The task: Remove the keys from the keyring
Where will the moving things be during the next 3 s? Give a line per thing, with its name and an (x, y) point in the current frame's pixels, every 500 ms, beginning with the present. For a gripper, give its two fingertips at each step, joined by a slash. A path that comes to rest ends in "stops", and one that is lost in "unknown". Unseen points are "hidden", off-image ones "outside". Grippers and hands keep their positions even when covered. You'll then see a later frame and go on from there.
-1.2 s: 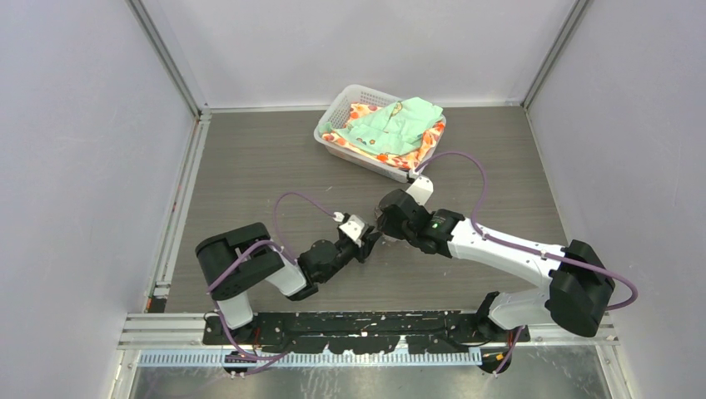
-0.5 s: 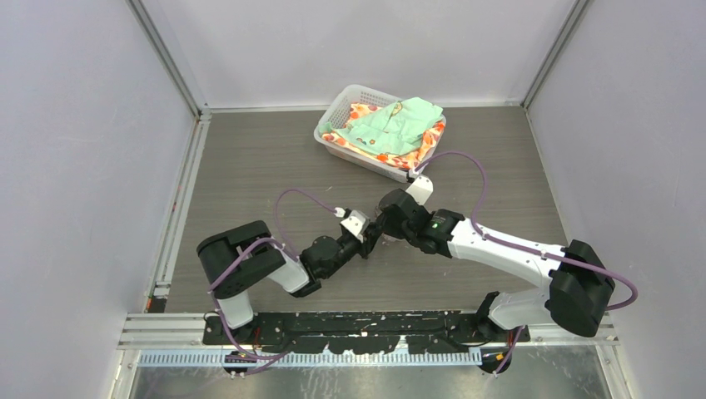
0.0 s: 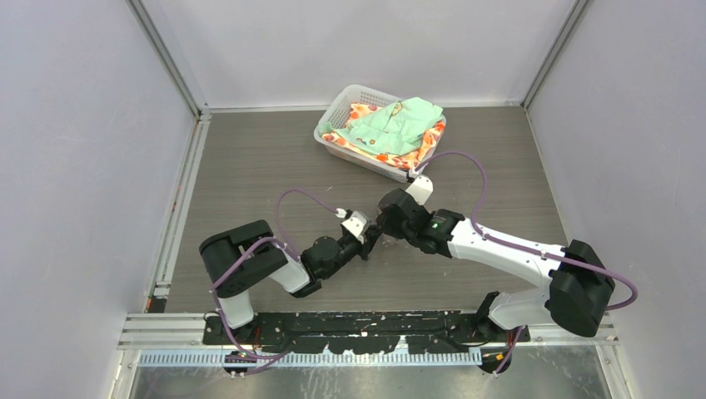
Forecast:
flat metal keyring with small loops: (387, 227) (388, 227) (387, 229) (358, 222) (352, 228) stops
robot's left gripper: (381, 225)/(383, 227) (382, 228)/(382, 228) (379, 231)/(380, 232) (346, 219)/(346, 220) (317, 214)/(348, 221) (303, 195)/(337, 201) (295, 197)/(330, 204)
robot's right gripper: (380, 220)/(386, 222) (386, 217)/(393, 219) (393, 220)/(400, 222) (412, 213)/(419, 216) (409, 211)/(433, 220) (410, 174)/(443, 185) (417, 165)/(450, 176)

